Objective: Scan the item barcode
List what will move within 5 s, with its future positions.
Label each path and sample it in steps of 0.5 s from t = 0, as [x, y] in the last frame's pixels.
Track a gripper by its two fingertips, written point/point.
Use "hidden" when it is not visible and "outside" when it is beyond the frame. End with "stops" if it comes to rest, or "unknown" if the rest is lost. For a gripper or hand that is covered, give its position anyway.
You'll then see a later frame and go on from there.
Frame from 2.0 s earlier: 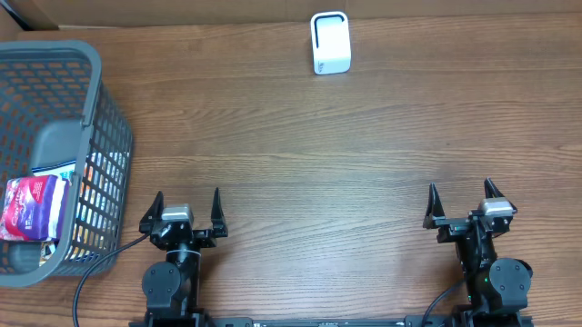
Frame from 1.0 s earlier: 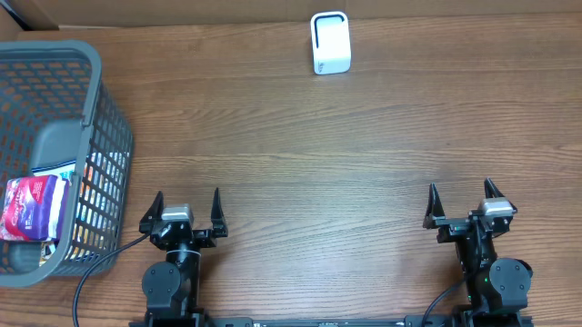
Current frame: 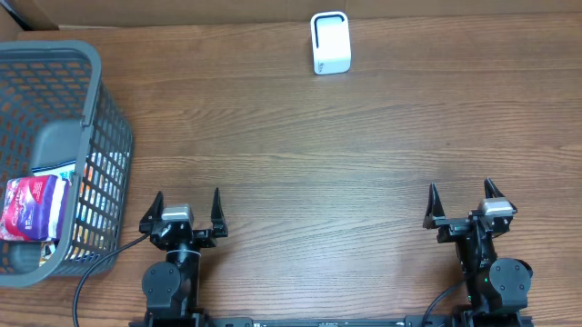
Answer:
robot's left gripper: [164, 194]/[212, 191] [182, 187]/[226, 189] [180, 174]/[227, 191] [187, 127]/[239, 147] [137, 107]/[196, 105] outside/[39, 121] outside/[13, 150] [22, 213]/[60, 175] [27, 205]/[65, 172] [37, 208]/[74, 179] [51, 197]/[52, 196]

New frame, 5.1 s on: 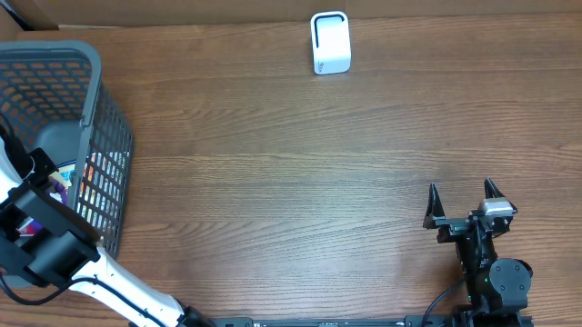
pink and purple Carefree pack: [35, 205] [5, 160] [42, 49] [239, 84] [320, 142] [336, 161] stops
robot's left gripper: [50, 197]/[51, 196] outside [45, 46]/[45, 46] [268, 75]/[268, 75] [299, 129]/[318, 130] [244, 72]/[290, 69] outside/[27, 63] outside/[9, 113] [23, 176]/[61, 141] [59, 188]/[94, 162] [85, 171]/[118, 159]

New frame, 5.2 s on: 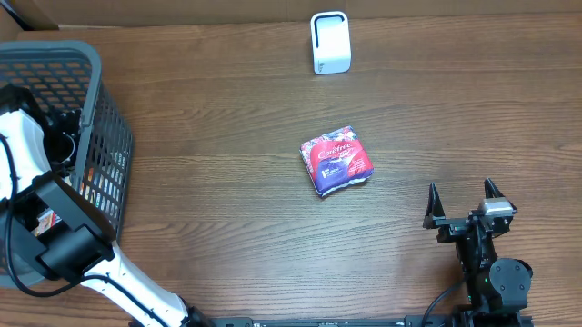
small orange packet: [91, 172] [89, 172] [63, 138] [35, 59] [181, 57] [264, 125] [284, 161] [286, 166] stops
robot's left gripper: [83, 173]/[110, 165] [89, 176]/[90, 176] [67, 145]/[67, 145] [14, 49]/[14, 49] [189, 48]/[189, 48] [274, 125]/[274, 125] [271, 139]/[285, 140] [260, 113]/[277, 114] [109, 70]/[161, 53] outside outside/[38, 149]

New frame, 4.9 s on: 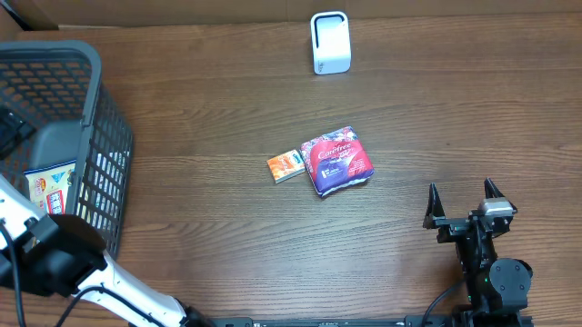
yellow snack bag: [56, 213] [56, 213] [56, 213] [56, 213] [56, 213] [56, 213] [56, 211] [34, 163] [32, 95] [114, 105] [215, 133]
robot's left gripper: outside/[30, 144] [20, 177]/[63, 146] [36, 196]/[77, 166] [51, 202]/[90, 174] [54, 202]/[93, 177] [56, 202]/[84, 187] [69, 200]/[69, 200] [25, 140]/[25, 140] [2, 64]/[3, 64] [161, 42]/[161, 42] [262, 102]/[263, 102]

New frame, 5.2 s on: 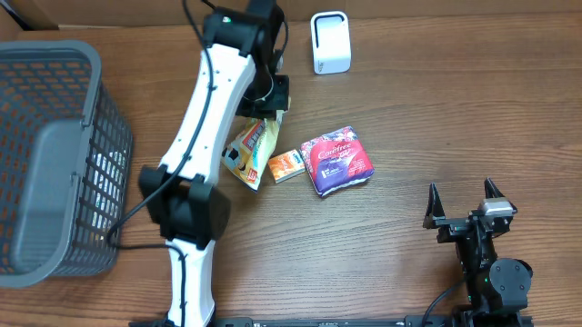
robot's left gripper: [268, 117]/[268, 117] [264, 120]/[268, 120] [262, 107]/[268, 107] [174, 48]/[231, 40] [2, 99]/[66, 63] outside/[9, 131] [22, 196]/[58, 157] [63, 212]/[94, 179] [89, 210]/[120, 184] [96, 213]/[124, 194] [104, 215]/[112, 210]

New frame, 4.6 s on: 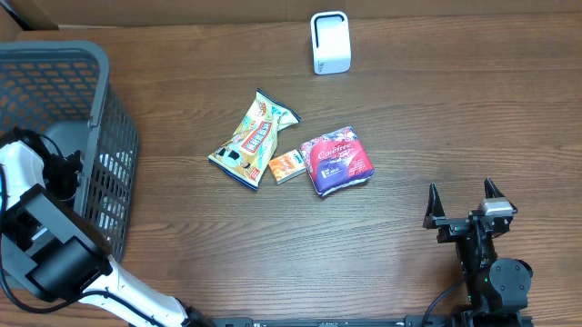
white tube with gold cap: [109, 192] [101, 193] [38, 143] [36, 64] [233, 40] [387, 102] [393, 131] [398, 155] stops
robot's left gripper: [98, 215]/[124, 197] [103, 213]/[107, 210] [50, 165]/[51, 165] [22, 65]/[22, 65] [254, 45]/[254, 45] [380, 113]/[380, 113] [384, 138]/[389, 139] [390, 142]/[394, 143] [334, 84]/[366, 84] [258, 62]/[319, 67] [155, 50]/[218, 39]

